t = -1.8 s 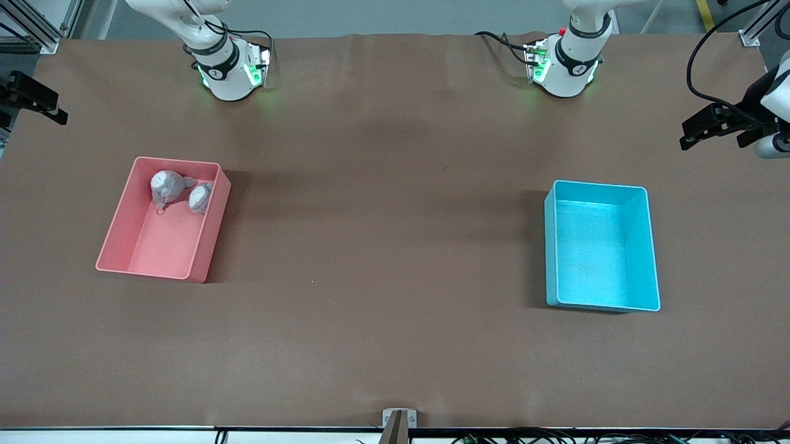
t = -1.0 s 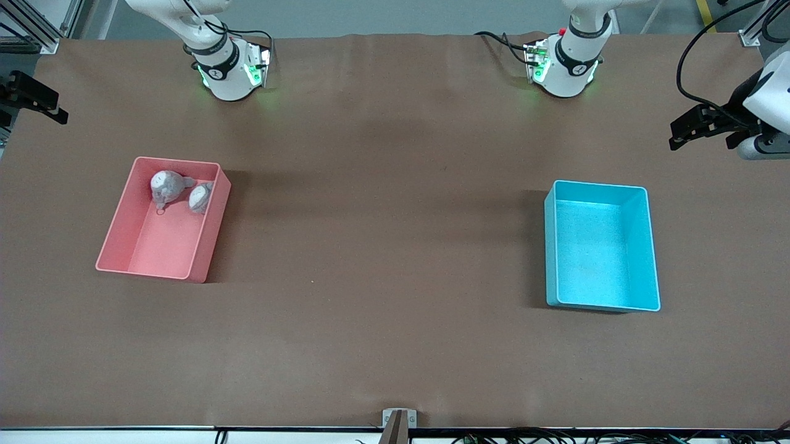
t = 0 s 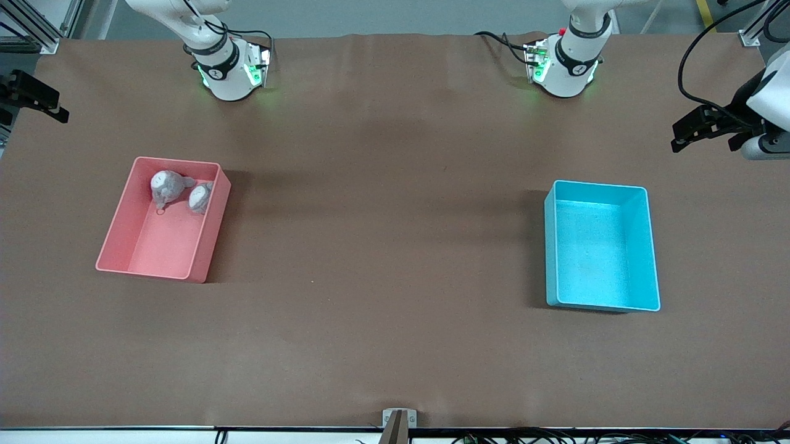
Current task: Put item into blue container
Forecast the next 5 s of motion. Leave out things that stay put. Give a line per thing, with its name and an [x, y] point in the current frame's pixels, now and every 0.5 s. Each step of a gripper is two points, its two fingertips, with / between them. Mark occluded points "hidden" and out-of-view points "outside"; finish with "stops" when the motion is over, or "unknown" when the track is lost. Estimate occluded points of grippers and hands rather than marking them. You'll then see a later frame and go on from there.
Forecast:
robot's left gripper: [675, 150]/[728, 148] [672, 148]/[725, 147] [663, 147]/[716, 147] [648, 145]/[701, 147] stops
robot's right gripper: [13, 120]/[65, 118] [13, 120]/[65, 118] [14, 121]/[66, 119] [14, 121]/[66, 119] [14, 121]/[66, 119] [12, 123]/[64, 120] [12, 123]/[64, 120] [12, 123]/[64, 120] [12, 122]/[64, 120] [8, 124]/[60, 123] [1, 147]/[51, 148]

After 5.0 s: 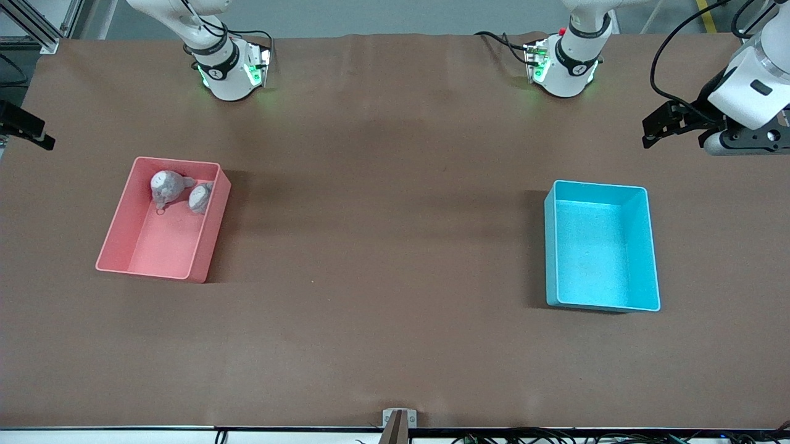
grey and white plush toy: [169, 187] [169, 187] [169, 187] [169, 187] [169, 187] [170, 187] [172, 187] [173, 185] [174, 184] [294, 204] [369, 228]
robot's left gripper: [646, 146]/[698, 145] [644, 147]/[695, 147] [644, 149]/[695, 148] [644, 149]/[695, 148] [642, 152]/[693, 151] [641, 153]/[691, 152] [640, 154]/[690, 153] [640, 154]/[690, 153] [640, 155]/[689, 155] [635, 163]/[684, 162] [606, 186]/[650, 185]
robot's right gripper: outside/[51, 144] [49, 172]/[91, 176] [118, 181]/[151, 185] [147, 181]/[176, 186] [143, 180]/[171, 187] [147, 180]/[174, 188] [163, 182]/[173, 185] [148, 179]/[155, 181] [162, 178]/[170, 183] [283, 195]/[289, 202] [369, 219]/[373, 226]

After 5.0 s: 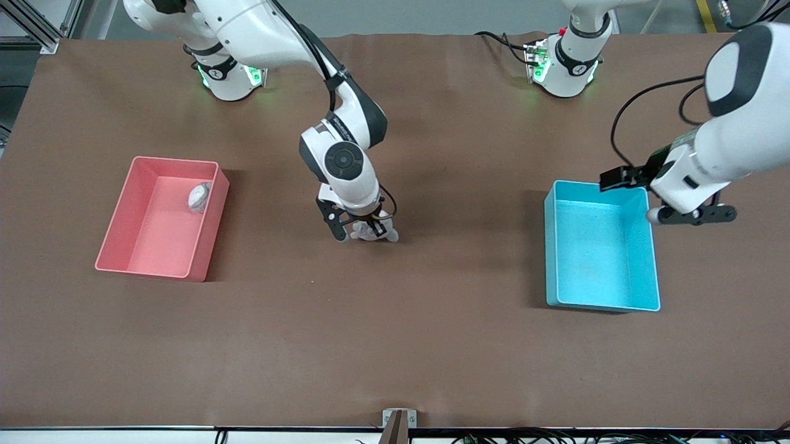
grey and white plush toy: [374, 229] [379, 231] [380, 231] [380, 231] [377, 231] [376, 233] [413, 253] [503, 254] [568, 256] [595, 259] [595, 272]
grey and white plush toy: [201, 197] [201, 197] hidden [201, 197] [201, 197] [201, 197] [201, 197] [201, 196] [170, 193] [221, 203] [329, 225]
robot's left gripper: [602, 189]/[645, 188] [507, 227]/[541, 214] [434, 246]/[458, 223] [388, 248]/[407, 225] [369, 243]/[386, 221] [368, 239]/[378, 227] [404, 257]/[411, 251] [500, 261]/[510, 256] [567, 264]/[578, 259] [605, 259]/[622, 253] [587, 258]/[621, 245]
robot's right gripper: [371, 220]/[375, 227] [376, 221]/[384, 235] [301, 214]/[323, 243] [189, 207]/[214, 229] [169, 198]/[193, 214] [184, 192]/[204, 209] [189, 193]/[208, 209] [201, 198]/[205, 201] [166, 197]/[171, 201] [198, 199]/[203, 204] [337, 219]/[341, 225]

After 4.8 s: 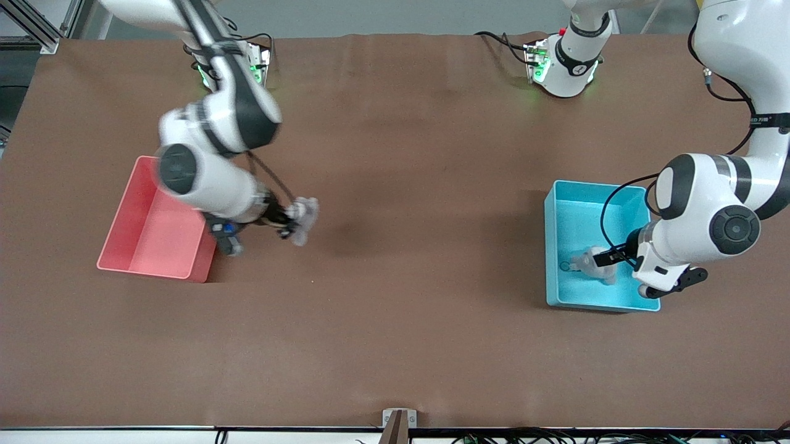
grey and white plush toy: [596, 265] [594, 283] stops
grey and white plush toy: [301, 220] [375, 234] [392, 244] [393, 247] [393, 247] [393, 250] [393, 254] [405, 261] [468, 262] [520, 259] [557, 255]
robot's left gripper: [601, 260]/[634, 247] [560, 256]/[592, 239] [499, 252]/[526, 230] [448, 258]/[468, 233] [406, 259]/[421, 232] [379, 257]/[393, 231] [386, 262]/[396, 241] [395, 262]/[399, 253] [464, 265]/[470, 258] [546, 248]/[554, 244] [601, 236]/[617, 229]
robot's right gripper: [281, 216]/[284, 222] [374, 229]/[376, 234] [387, 241]/[389, 246] [365, 242]/[378, 265] [252, 233]/[282, 256] [135, 224]/[175, 233] [67, 216]/[110, 219] [46, 204]/[93, 207] [49, 203]/[96, 205] [39, 180]/[86, 183] [37, 157]/[84, 159]

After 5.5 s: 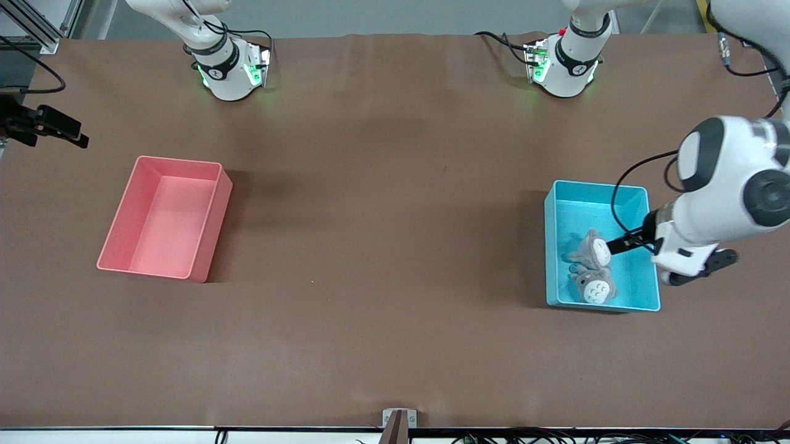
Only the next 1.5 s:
robot's left gripper: [614, 247]/[651, 232] [644, 228]/[691, 212] [663, 183]/[720, 177] [678, 151]/[731, 145]
robot's right gripper: [38, 142]/[85, 143] [29, 130]/[79, 131] [16, 115]/[68, 116] [9, 112]/[63, 113]

